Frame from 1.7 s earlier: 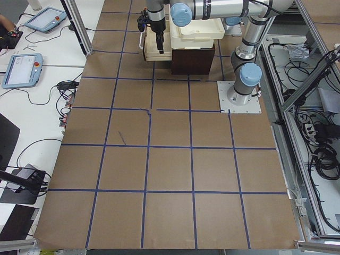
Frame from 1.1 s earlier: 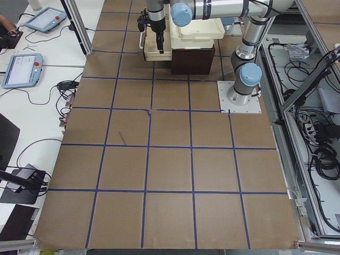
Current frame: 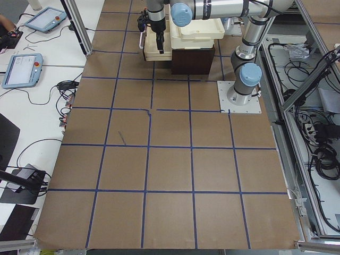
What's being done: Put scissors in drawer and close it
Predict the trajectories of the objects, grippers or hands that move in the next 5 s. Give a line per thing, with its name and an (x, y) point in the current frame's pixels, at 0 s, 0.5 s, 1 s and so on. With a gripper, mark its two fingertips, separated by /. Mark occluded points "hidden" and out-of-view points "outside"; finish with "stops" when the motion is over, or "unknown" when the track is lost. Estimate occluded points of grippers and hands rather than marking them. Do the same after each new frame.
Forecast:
orange-handled scissors: hidden hidden hidden hidden hidden (145, 2) hidden hidden hidden (154, 34) (155, 38)
robot's right gripper: outside (152, 4)/(142, 3) (153, 5)/(144, 4) (152, 6)/(146, 5) (150, 5)/(147, 5) outside outside (148, 8)/(144, 7) (154, 22)/(151, 21) (158, 34)/(154, 33) (159, 37)/(155, 36)

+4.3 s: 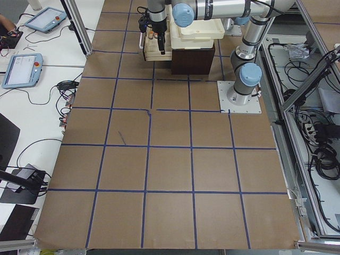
orange-handled scissors: (153, 32) (155, 36) (156, 40) (156, 42) (157, 44) (157, 44) (157, 44) (157, 44) (157, 44) (157, 44) hidden
robot's left gripper: (163, 54)/(163, 43) (163, 54)/(164, 43) (163, 54)/(164, 43) (164, 54)/(164, 43) (164, 55)/(164, 44) (164, 55)/(164, 44) (164, 55)/(164, 44) (164, 55)/(164, 44) (164, 55)/(164, 44) (159, 57)/(159, 45) (145, 62)/(146, 49)
robot's right gripper: (157, 31)/(153, 30) (159, 36)/(155, 35) (159, 38)/(155, 37) (159, 41)/(155, 40) (159, 41)/(155, 40) (159, 41)/(155, 41) (160, 42)/(156, 41) (160, 42)/(155, 41) (158, 33)/(147, 30) (156, 4)/outside outside

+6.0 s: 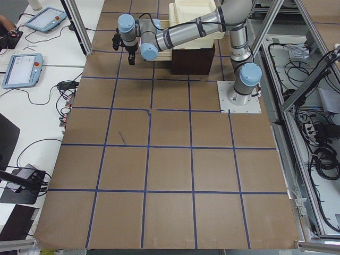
wooden drawer with white handle: (158, 41) (158, 41) (158, 41) (162, 42) (166, 42) (171, 42) (175, 42) (180, 42) (182, 42) stops
robot's left gripper: (133, 64)/(135, 51) (136, 63)/(137, 50) (142, 63)/(142, 50) (146, 63)/(146, 50) (152, 62)/(151, 50) (157, 62)/(155, 49) (163, 62)/(160, 50) (168, 61)/(165, 49) (170, 60)/(167, 48) (172, 59)/(169, 47) (174, 59)/(170, 47)

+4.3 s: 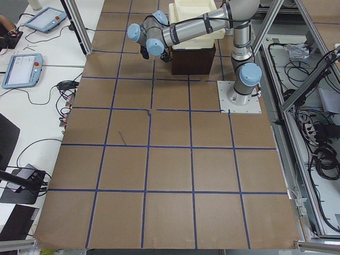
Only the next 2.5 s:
robot's left gripper: (171, 60)/(168, 48) (174, 59)/(170, 47) (165, 60)/(162, 48) (153, 59)/(151, 47) (155, 52)/(154, 40) (157, 52)/(156, 40)

